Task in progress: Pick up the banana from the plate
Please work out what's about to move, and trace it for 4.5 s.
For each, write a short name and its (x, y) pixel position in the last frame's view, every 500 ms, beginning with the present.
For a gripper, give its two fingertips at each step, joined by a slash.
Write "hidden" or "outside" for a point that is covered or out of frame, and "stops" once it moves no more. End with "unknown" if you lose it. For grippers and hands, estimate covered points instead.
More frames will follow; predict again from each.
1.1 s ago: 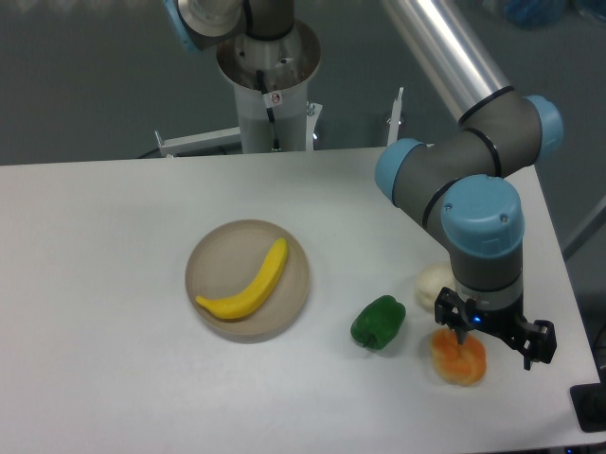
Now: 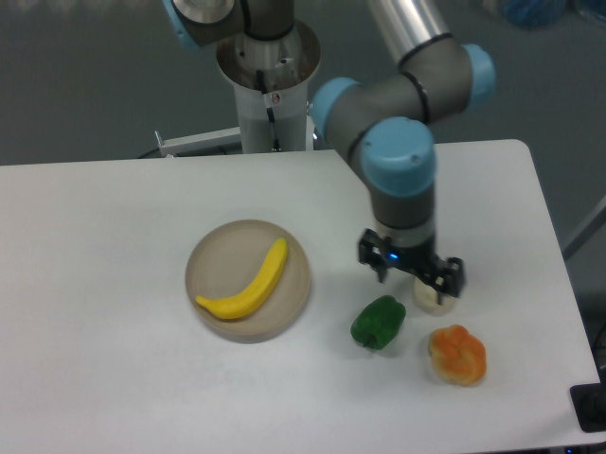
yellow banana: (251, 287) (251, 287) (251, 287) (251, 287) (251, 287) (251, 288) (260, 293) (317, 294) (379, 286) (410, 287)
gripper: (440, 296)/(386, 276) (358, 276)/(306, 261) (304, 275)/(257, 259) (288, 284)/(244, 265) (284, 281)/(250, 266) (273, 280)/(262, 275) (279, 285)/(270, 281) (345, 283)/(336, 279) (424, 273)/(413, 269) (446, 275)/(435, 271)

